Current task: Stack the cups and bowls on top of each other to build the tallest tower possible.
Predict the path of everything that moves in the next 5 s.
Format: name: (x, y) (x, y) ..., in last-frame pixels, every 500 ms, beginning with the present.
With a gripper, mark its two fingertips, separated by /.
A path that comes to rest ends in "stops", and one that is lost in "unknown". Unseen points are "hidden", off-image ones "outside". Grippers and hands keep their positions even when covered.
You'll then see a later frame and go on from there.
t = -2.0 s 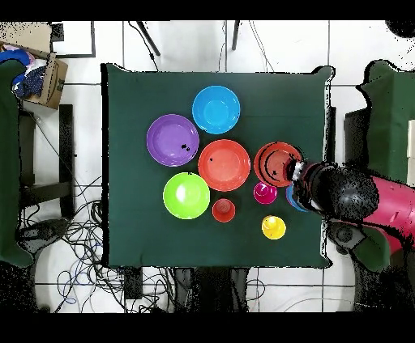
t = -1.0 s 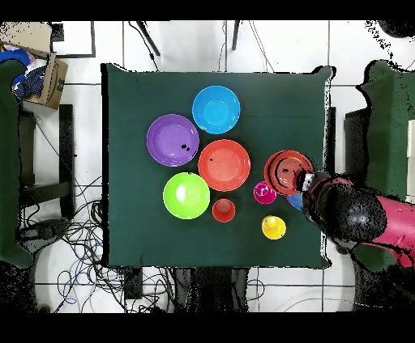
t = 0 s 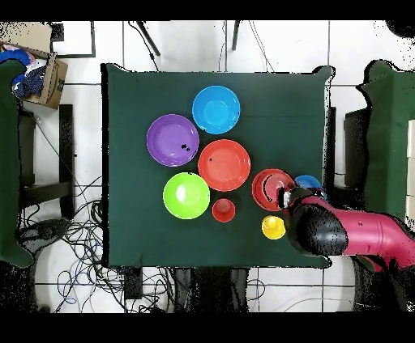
small red bowl: (274, 190) (279, 198) (287, 201) (292, 205) (296, 208) (301, 207) (311, 203) (327, 194) (316, 189) (305, 187) (303, 188)
gripper: (295, 185)/(295, 185) (300, 194)/(300, 194) (307, 198)/(307, 198) (312, 202)/(312, 202) (315, 204)/(315, 204) (318, 204)/(318, 204) (331, 200)/(331, 200) (346, 192)/(346, 192) (337, 185)/(337, 185) (323, 183)/(323, 183) (321, 183)/(321, 183)

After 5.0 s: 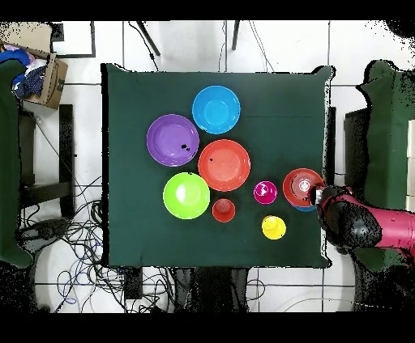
small red bowl: (303, 188) (301, 194) (298, 199) (299, 203) (305, 210) (314, 214) (315, 217) (312, 221) (306, 222) (302, 221) (302, 221)
gripper: (321, 183)/(321, 183) (318, 190)/(318, 190) (314, 197)/(314, 197) (315, 200)/(315, 200) (321, 206)/(321, 206) (330, 211)/(330, 211) (323, 208)/(336, 210) (321, 202)/(334, 203) stops

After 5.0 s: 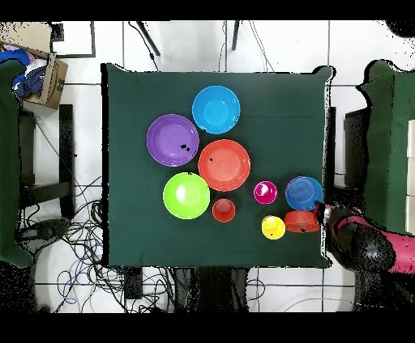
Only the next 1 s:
gripper: (319, 200)/(332, 201) (307, 196)/(320, 197) (281, 184)/(295, 184)

